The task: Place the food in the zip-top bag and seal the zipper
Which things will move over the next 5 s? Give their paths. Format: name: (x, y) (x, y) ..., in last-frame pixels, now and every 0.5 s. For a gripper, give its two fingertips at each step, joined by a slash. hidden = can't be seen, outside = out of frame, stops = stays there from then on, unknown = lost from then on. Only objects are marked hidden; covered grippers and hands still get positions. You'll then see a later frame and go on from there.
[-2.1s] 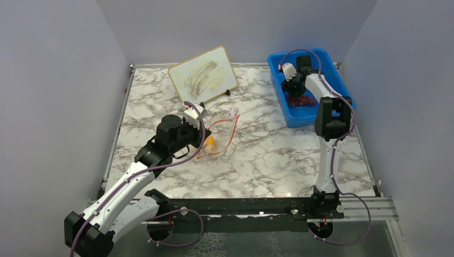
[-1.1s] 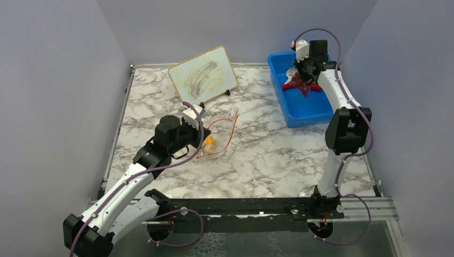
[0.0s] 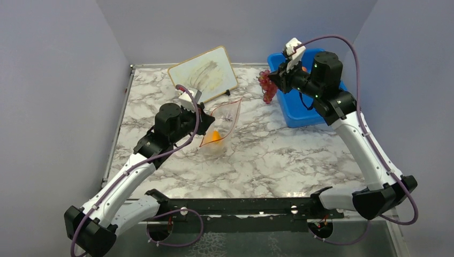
clear zip-top bag with orange zipper: (221, 128) (221, 131) (221, 133) (221, 134) (221, 134) (222, 135) (222, 136) (220, 136) (220, 137) stops
bunch of red grapes: (267, 86) (245, 101) (233, 111) (231, 117) (230, 123) (226, 132) (221, 139) (219, 142) (219, 144) stops
yellow-orange food piece: (215, 136) (215, 138) (215, 139) (214, 140) (214, 140) (209, 146) (208, 149) stops
robot's left gripper: (214, 117)/(214, 117) (216, 118)/(217, 118) (220, 119)/(220, 119) (221, 119)/(221, 119) (221, 120)/(221, 120) (221, 120)/(221, 120) (220, 121)/(220, 121) (216, 123)/(216, 123) (215, 128)/(215, 128) stops
robot's right gripper: (269, 75)/(270, 74) (244, 91)/(245, 89) (230, 98)/(230, 97) (225, 104)/(225, 103) (227, 116)/(227, 115) (229, 123)/(229, 121) (228, 123)/(230, 112) (243, 84)/(251, 77) (282, 73)/(290, 70) (294, 83)/(299, 80) (288, 89)/(294, 83)

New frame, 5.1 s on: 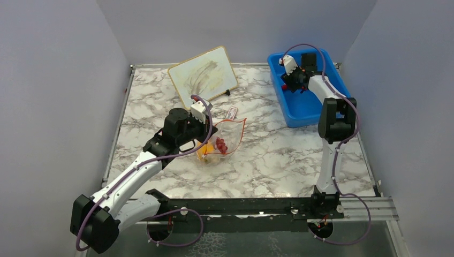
red chili pepper: (294, 87) (294, 87) (291, 86) (290, 84) (290, 80) (281, 87) (258, 107) (235, 128) (221, 140) stops
robot's right gripper: (288, 88)/(295, 82) (289, 88)/(294, 82) (288, 88)/(292, 84) (291, 87)/(293, 85) (295, 83)/(298, 82) (286, 86)/(288, 83) (258, 108)/(259, 104) (239, 130)/(238, 126) (225, 133)/(224, 129) (226, 133)/(224, 129) (229, 131)/(226, 125)

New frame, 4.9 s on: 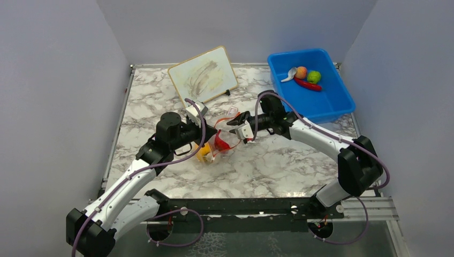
red chili pepper: (307, 85) (307, 85) (307, 85) (307, 85) hidden (307, 85) (307, 85) (307, 85) (305, 85) (295, 87) (297, 85)
robot's right gripper: (229, 131)/(226, 125) (229, 133)/(227, 125) (231, 109)/(234, 100) (259, 72)/(270, 68) (289, 82)/(299, 78) (304, 87)/(314, 83) (306, 86)/(318, 81) (308, 90)/(319, 86) (306, 93)/(311, 91) (298, 97)/(302, 95) (300, 95)/(305, 93)

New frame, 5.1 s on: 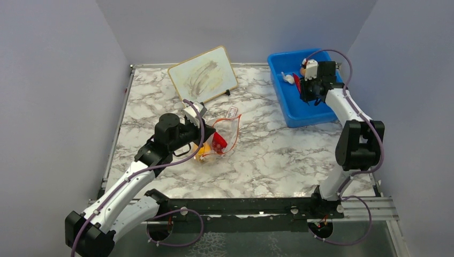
red chili pepper: (298, 84) (275, 93) (253, 102) (238, 126) (222, 144) (217, 145) (223, 145) (226, 145) (224, 148) (222, 149) (219, 145)
robot's left gripper: (215, 129)/(215, 129) (215, 129)/(215, 129) (215, 129)/(215, 129) (215, 129)/(215, 129) (216, 130)/(216, 130) (217, 131)/(217, 131) (217, 131)/(217, 131) (217, 131)/(217, 131) (217, 131)/(217, 131) (216, 124)/(216, 124) (213, 118)/(213, 118)
robot's right gripper: (301, 97)/(306, 95) (282, 95)/(287, 92) (261, 109)/(263, 103) (247, 128)/(246, 121) (229, 139)/(227, 132) (227, 137)/(224, 131) (229, 134)/(227, 129) (232, 138)/(228, 128) (231, 145)/(228, 134) (236, 124)/(239, 118) (234, 132)/(238, 131)

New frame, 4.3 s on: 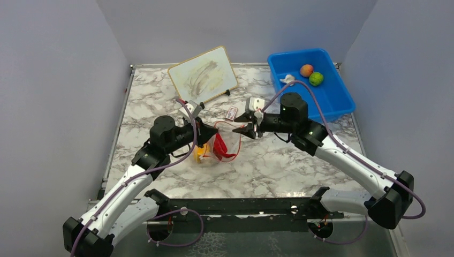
red chili pepper: (223, 150) (220, 146) (216, 142) (218, 143) stops
robot's left gripper: (218, 129)/(218, 129) (214, 118)/(214, 118) (213, 120)/(213, 120) (215, 126)/(215, 126) (217, 129)/(217, 129) stops
robot's right gripper: (233, 130)/(234, 121) (236, 132)/(240, 129) (235, 118)/(241, 115) (249, 92)/(258, 88) (286, 82)/(300, 80) (292, 82)/(303, 82) (290, 75)/(298, 76) (287, 80)/(296, 80) (289, 82)/(291, 82) (291, 88)/(293, 88) (295, 84)/(297, 84)

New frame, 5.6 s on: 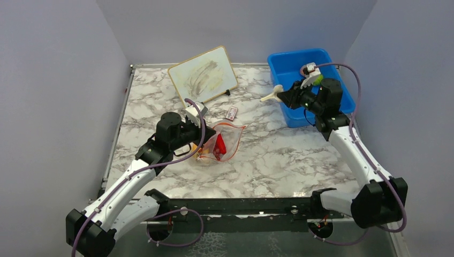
white garlic bulb: (274, 94) (254, 114) (231, 135) (223, 143) (224, 148) stops
robot's right gripper: (279, 94)/(281, 93) (259, 113)/(260, 112) (234, 138)/(236, 136) (225, 136)/(231, 131) (225, 134)/(232, 128) (227, 114)/(240, 104) (259, 86)/(276, 81) (291, 76)/(305, 74) (304, 76)/(319, 76) (308, 77)/(323, 77) (307, 78)/(322, 77)

